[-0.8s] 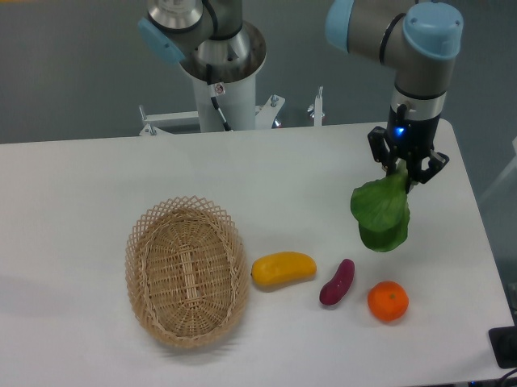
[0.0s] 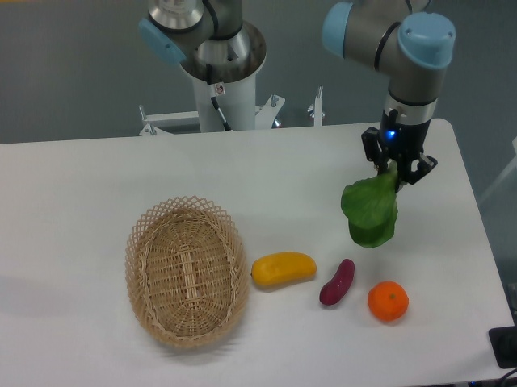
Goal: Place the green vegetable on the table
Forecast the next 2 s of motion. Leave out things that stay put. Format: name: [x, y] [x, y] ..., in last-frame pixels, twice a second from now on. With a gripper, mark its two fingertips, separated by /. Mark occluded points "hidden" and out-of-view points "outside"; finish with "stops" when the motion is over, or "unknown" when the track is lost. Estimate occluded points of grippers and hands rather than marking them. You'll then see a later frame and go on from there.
green leafy vegetable: [371, 207] [352, 206] [345, 213] [343, 219] [344, 221]
gripper: [400, 188]/[382, 178] [382, 189]/[369, 177] [374, 203]/[362, 190] [374, 208]/[355, 187] [392, 203]/[359, 179]

